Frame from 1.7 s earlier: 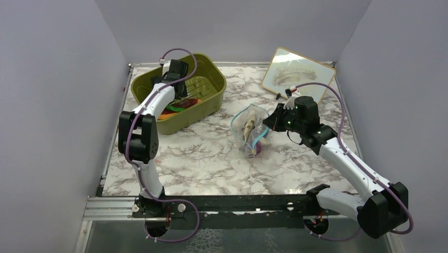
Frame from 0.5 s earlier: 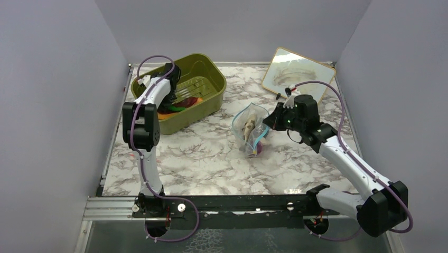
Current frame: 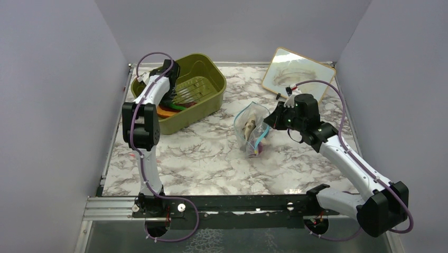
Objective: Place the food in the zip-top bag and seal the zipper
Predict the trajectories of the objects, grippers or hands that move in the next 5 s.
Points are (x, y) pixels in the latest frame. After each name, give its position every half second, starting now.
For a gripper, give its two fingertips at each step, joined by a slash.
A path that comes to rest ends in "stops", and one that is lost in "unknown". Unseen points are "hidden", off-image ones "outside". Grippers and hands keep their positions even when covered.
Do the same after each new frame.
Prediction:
long green chili pepper: (173, 106) (176, 98) (182, 85) (192, 67) (211, 70) (233, 83) (246, 90) (249, 95) (247, 102) (248, 116) (246, 114)
robot's left gripper: (165, 105)/(166, 103) (166, 94)/(168, 92) (171, 78)/(174, 76) (184, 52)/(186, 50) (215, 61)/(217, 61) (239, 75)/(241, 75) (253, 85)/(255, 86) (254, 82)/(256, 83) (250, 94)/(254, 96) (242, 101)/(249, 105) (242, 95)/(247, 98)
robot's right gripper: (265, 120)/(265, 120) (266, 118)/(267, 118) (266, 118)/(267, 118) (265, 113)/(265, 113) (261, 117)/(262, 117) (260, 111)/(260, 111) (258, 109)/(258, 109) (257, 108)/(257, 108) (257, 107)/(257, 107) stops

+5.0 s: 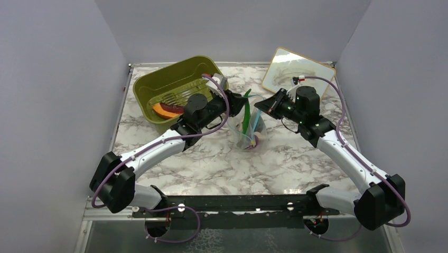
clear zip-top bag: (249, 124) (250, 124) (251, 124) (252, 124) (252, 127) (253, 129) (252, 130) (251, 132) (250, 134) stops
long green chili pepper: (246, 114) (246, 114) (246, 114) (247, 116) (247, 121) (246, 127) (245, 129) (245, 131) stops
purple onion: (252, 142) (252, 142) (253, 142) (252, 143) (251, 148) (251, 150) (249, 152) (247, 154) (246, 156) stops
robot's left gripper: (242, 95)/(247, 98) (244, 101)/(250, 104) (244, 106)/(252, 108) (248, 109)/(250, 110) (251, 118)/(252, 118) (250, 121)/(252, 122) (250, 124)/(252, 124) stops
robot's right gripper: (256, 104)/(256, 104) (256, 104)/(256, 104) (256, 104)/(256, 104) (256, 102)/(256, 102) (257, 102)/(257, 102) (256, 103)/(257, 103) (261, 105)/(262, 105) (262, 98)/(266, 99) (261, 100)/(266, 100) (260, 97)/(266, 98) (262, 103)/(263, 103)

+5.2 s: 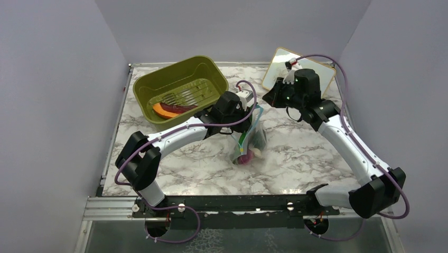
clear zip-top bag: (249, 136) (249, 138) (249, 137) (251, 135) (253, 133) (255, 129) (255, 126) (255, 126) (255, 126) (257, 124) (267, 120)
long green chili pepper: (244, 135) (244, 135) (244, 136) (245, 132) (246, 129) (250, 125) (252, 122) (251, 121) (251, 119) (256, 120) (265, 117)
purple onion: (245, 157) (244, 158) (246, 159) (249, 154) (251, 150) (254, 147) (255, 147) (253, 146) (246, 145) (245, 142) (264, 139)
robot's left gripper: (250, 127)/(252, 128) (250, 127)/(252, 127) (250, 127)/(252, 128) (252, 129)/(253, 130) (251, 127)/(255, 130) (247, 113)/(259, 120) (234, 107)/(246, 114) (240, 111)/(245, 115) (251, 109)/(251, 109) (256, 103)/(256, 103) (265, 108)/(265, 108)
robot's right gripper: (263, 97)/(263, 97) (256, 102)/(262, 103) (264, 111)/(264, 111) (262, 103)/(263, 103) (260, 104)/(261, 104) (265, 101)/(266, 101) (264, 100)/(265, 100) (264, 99)/(265, 99) (263, 105)/(270, 106) (274, 106)/(274, 106) (273, 93)/(274, 93)

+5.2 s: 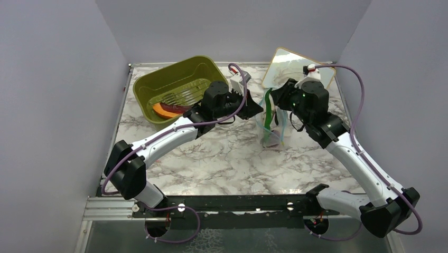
clear zip-top bag: (271, 119) (259, 127) (267, 126) (269, 125) (263, 117) (261, 114) (262, 114) (263, 117) (265, 122) (266, 124) (266, 126)
long green chili pepper: (268, 115) (257, 123) (260, 120) (259, 117) (258, 117) (259, 115) (259, 112) (258, 112) (258, 115) stops
purple onion: (272, 138) (248, 145) (261, 146) (264, 145) (256, 138) (255, 136) (255, 138) (258, 140) (262, 143) (261, 147) (260, 149)
robot's left gripper: (263, 108)/(263, 109) (262, 108)/(262, 108) (259, 106)/(259, 106) (256, 100)/(256, 100) (249, 93)/(249, 93) (263, 102)/(264, 102) (257, 97)/(257, 97) (253, 95)/(255, 95) (236, 87)/(250, 92) (189, 82)/(205, 78) (164, 97)/(173, 86)
robot's right gripper: (272, 92)/(276, 93) (274, 118)/(283, 121) (273, 123)/(273, 123) (278, 117)/(278, 117) (276, 109)/(277, 109) (267, 108)/(268, 108) (272, 108)/(272, 108) (273, 107)/(274, 107) (269, 109)/(269, 109) (273, 119)/(273, 119) (270, 118)/(270, 118)

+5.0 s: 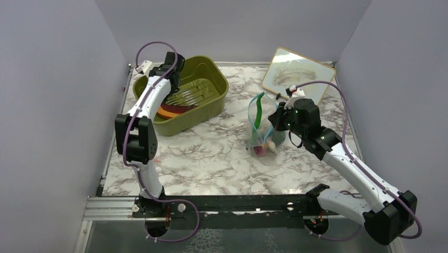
clear zip-top bag: (266, 126) (265, 125) (264, 124) (263, 124) (263, 123) (263, 123) (263, 123) (264, 123) (263, 122) (262, 118) (258, 120)
orange and dark red food slice: (175, 110) (176, 110) (176, 110) (176, 110) (176, 109) (176, 109) (179, 106) (183, 102) (187, 96) (188, 92) (194, 76)
purple onion: (260, 149) (260, 148) (260, 148) (260, 147) (260, 146) (260, 146) (260, 146) (260, 146) (262, 144) (265, 140) (262, 144)
robot's left gripper: (162, 98)/(170, 87) (162, 109)/(167, 98) (163, 114)/(168, 103) (168, 102)/(170, 97) (166, 106)/(172, 94) (163, 114)/(172, 101) (167, 114)/(175, 104) (170, 107)/(173, 103) (171, 97)/(175, 93) (170, 89)/(174, 85) (168, 70)/(173, 65)
robot's right gripper: (269, 117)/(270, 117) (268, 112)/(268, 112) (267, 112)/(268, 111) (267, 110)/(268, 110) (267, 110)/(267, 110) (267, 110)/(268, 110) (267, 110)/(268, 110) (268, 109)/(269, 109) (268, 109)/(269, 109) (268, 106)/(269, 106) (266, 102)/(266, 101)

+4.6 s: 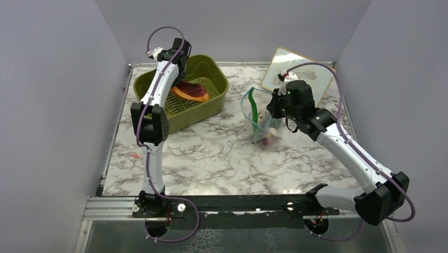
clear zip-top bag: (262, 118) (257, 121) (252, 123) (257, 135) (251, 139) (250, 137) (250, 135) (253, 135) (253, 133) (254, 129) (255, 129)
long green chili pepper: (254, 112) (250, 117) (246, 122) (250, 130) (243, 134) (241, 132) (239, 130) (238, 129) (237, 128) (237, 127) (241, 129)
orange and dark red food slice: (189, 90) (195, 74) (202, 58) (228, 73) (236, 87) (244, 105) (247, 119) (244, 125) (241, 128) (238, 124) (237, 119)
purple onion: (265, 140) (261, 145) (257, 150) (258, 161) (251, 166) (249, 163) (251, 160) (258, 157) (261, 155) (263, 149) (264, 149)
robot's left gripper: (170, 86)/(175, 81) (168, 65)/(174, 61) (188, 45)/(195, 43) (224, 59)/(230, 59) (236, 71)/(240, 75) (257, 88)/(259, 94) (251, 101)/(253, 108) (244, 110)/(246, 116) (243, 115)/(245, 122) (229, 100)/(240, 116) (232, 106)/(235, 109)
robot's right gripper: (268, 106)/(269, 106) (265, 101)/(265, 101) (260, 111)/(260, 111) (263, 124)/(264, 124) (259, 127)/(260, 127) (255, 126)/(255, 126) (255, 121)/(256, 122) (254, 115)/(254, 115) (252, 112)/(252, 112) stops

